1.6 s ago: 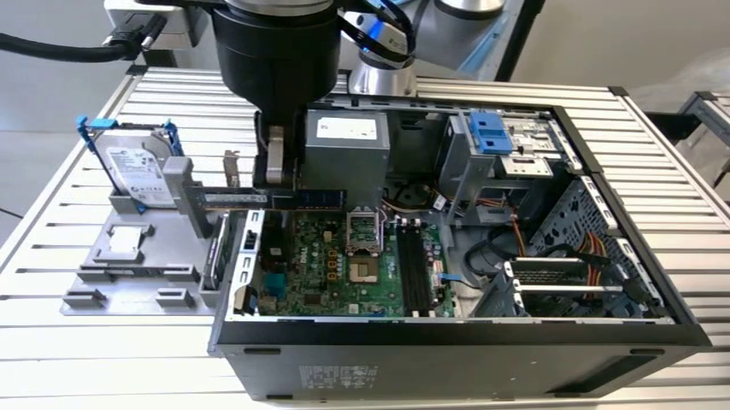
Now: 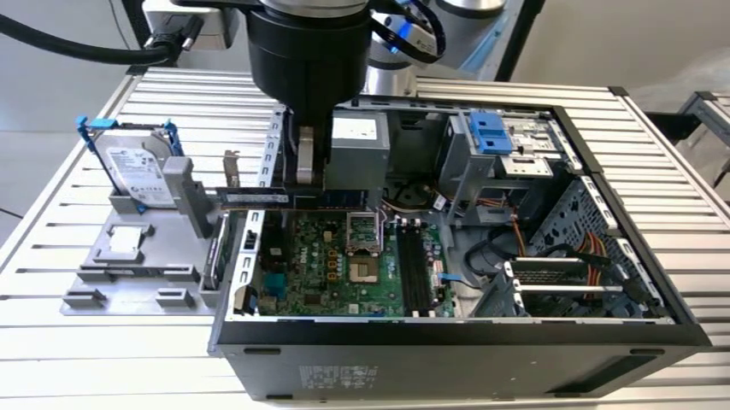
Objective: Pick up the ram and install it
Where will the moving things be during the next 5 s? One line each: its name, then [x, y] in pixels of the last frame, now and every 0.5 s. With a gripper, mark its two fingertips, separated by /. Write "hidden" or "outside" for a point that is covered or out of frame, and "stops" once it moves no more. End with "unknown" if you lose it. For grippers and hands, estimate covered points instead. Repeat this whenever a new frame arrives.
RAM stick: [293, 199] [300, 199] [306, 199] [312, 199] [317, 199] [323, 199] [329, 198] [335, 198] [341, 198] [348, 198] [354, 198]
gripper: [309, 201]/[309, 201] [315, 201]/[315, 201] [321, 201]/[321, 201] [327, 201]/[327, 201] [333, 201]/[333, 201] [339, 201]/[339, 201] [346, 201]/[346, 201] [352, 201]/[352, 201] [358, 201]/[358, 201] [364, 201]/[364, 201] [370, 202]/[370, 202]

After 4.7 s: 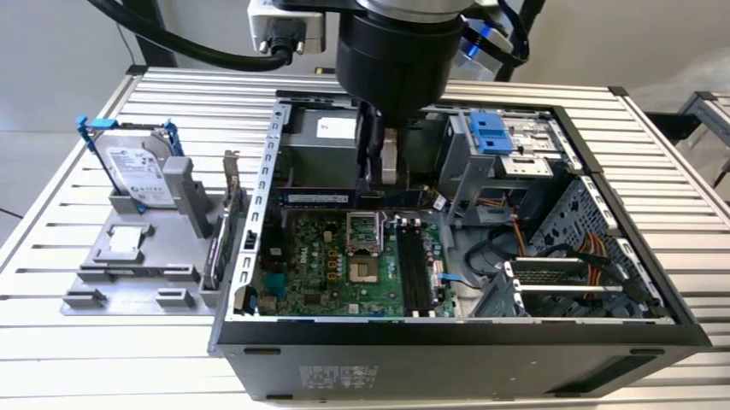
RAM stick: [350, 198] [356, 198] [362, 199] [367, 199] [375, 199] [381, 199] [383, 199] [385, 199] [388, 199] [390, 199] [393, 198]
gripper: [367, 201]/[367, 201] [373, 202]/[373, 202] [379, 202]/[379, 202] [385, 202]/[385, 202] [391, 202]/[391, 202] [397, 202]/[397, 202] [400, 202]/[400, 202] [401, 202]/[401, 202] [402, 201]/[402, 201] [405, 201]/[405, 201] [408, 201]/[408, 201]

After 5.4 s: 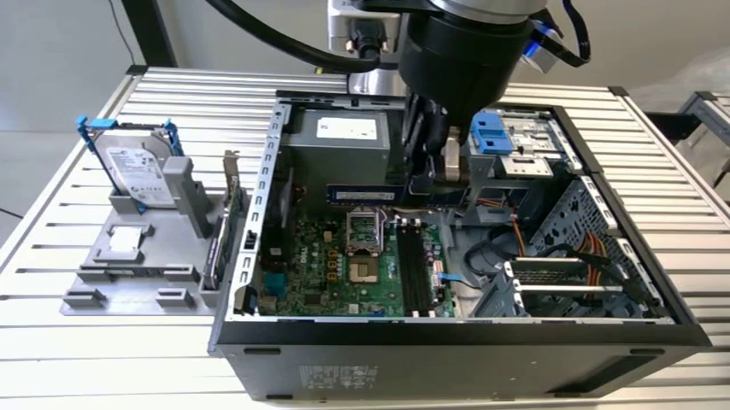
RAM stick: [396, 197] [400, 191] [403, 186] [406, 182] [409, 178] [411, 175] [412, 175] stops
gripper: [411, 198]/[411, 198] [414, 193]/[414, 193] [416, 188]/[416, 188] [419, 185]/[419, 185] [421, 181]/[421, 181] [423, 179]/[423, 179] [424, 177]/[424, 177] stops

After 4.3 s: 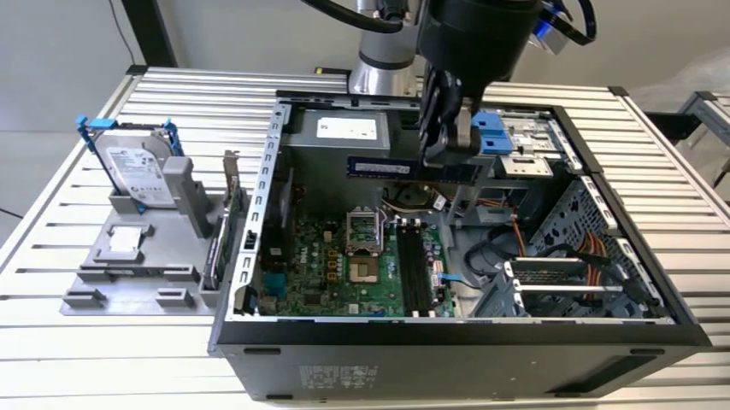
RAM stick: [413, 171] [413, 169] [413, 166] [413, 159] [414, 153] [414, 146] [422, 143] [435, 143] [446, 142] stops
gripper: [424, 174]/[424, 174] [424, 172]/[424, 172] [424, 170]/[424, 170] [424, 169]/[424, 169] [424, 166]/[424, 166] [422, 149]/[422, 149] [429, 145]/[429, 145] [443, 145]/[443, 145] [455, 145]/[455, 145] stops

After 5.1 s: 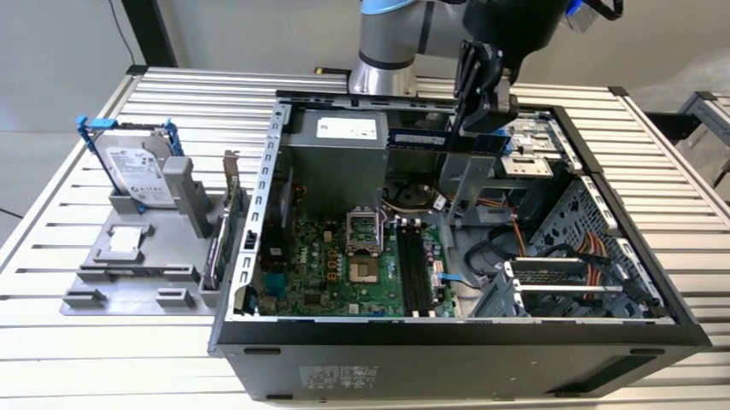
RAM stick: [448, 142] [449, 142] [450, 142] [451, 142] [452, 142] [453, 146] [455, 151] stops
gripper: [457, 145]/[457, 145] [458, 145]/[458, 145] [459, 145]/[459, 145] [460, 145]/[460, 145] [460, 145]/[460, 145] [462, 149]/[462, 149] [464, 155]/[464, 155] [465, 160]/[465, 160] stops

